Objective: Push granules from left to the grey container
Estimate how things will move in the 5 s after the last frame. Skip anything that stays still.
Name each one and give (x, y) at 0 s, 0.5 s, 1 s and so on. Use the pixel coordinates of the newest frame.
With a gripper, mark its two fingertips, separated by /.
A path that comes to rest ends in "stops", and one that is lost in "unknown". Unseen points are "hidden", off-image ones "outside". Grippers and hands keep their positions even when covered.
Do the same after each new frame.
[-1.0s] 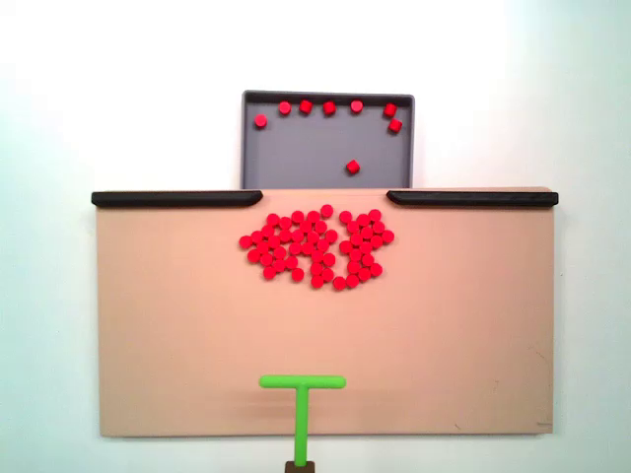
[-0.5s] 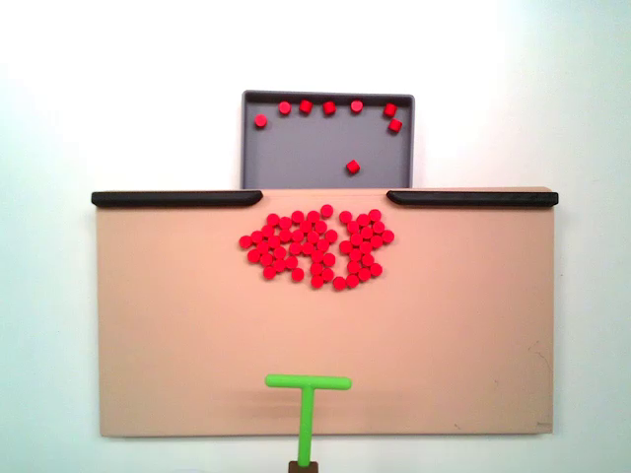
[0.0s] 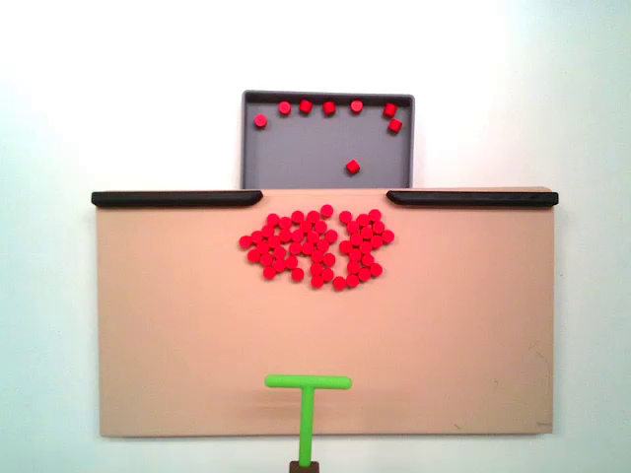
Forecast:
green T-shaped pusher: (307, 408) (311, 408) (310, 408) (303, 411) (272, 424) (240, 437) (210, 417) (182, 347) (168, 294) (175, 274) (187, 267)
robot gripper: outside outside outside outside outside outside (125, 440)/(137, 446) (99, 356)/(106, 378) (87, 294)/(91, 324) (98, 272)/(102, 302) (113, 263)/(116, 293)

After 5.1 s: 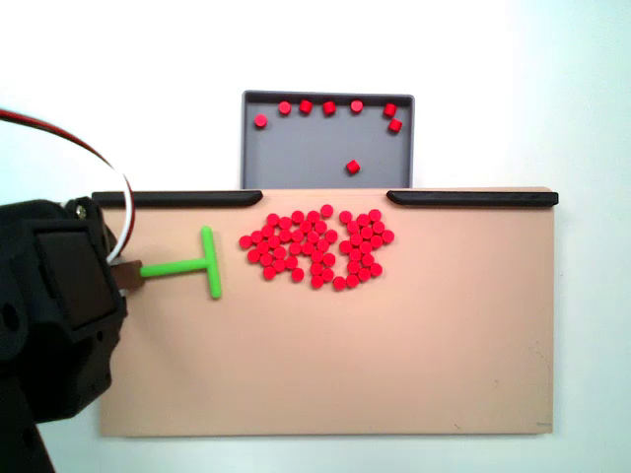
pile of red granules: (317, 247) (317, 247) (320, 247) (324, 244) (330, 242) (335, 241) (337, 241) (339, 245) stops
green T-shaped pusher: (189, 265) (209, 262) (225, 256) (241, 248) (257, 239) (267, 226) (277, 209) (281, 189) (281, 195) (313, 323) (288, 369)
robot gripper: (115, 261)/(119, 291) (136, 256)/(140, 286) (154, 253)/(159, 281) (171, 249)/(178, 276) (190, 242)/(198, 270) (202, 237)/(213, 263) (217, 231)/(232, 254) (228, 222)/(249, 241) (235, 242)/(261, 257) (281, 400)/(311, 407) (273, 456)/(308, 455)

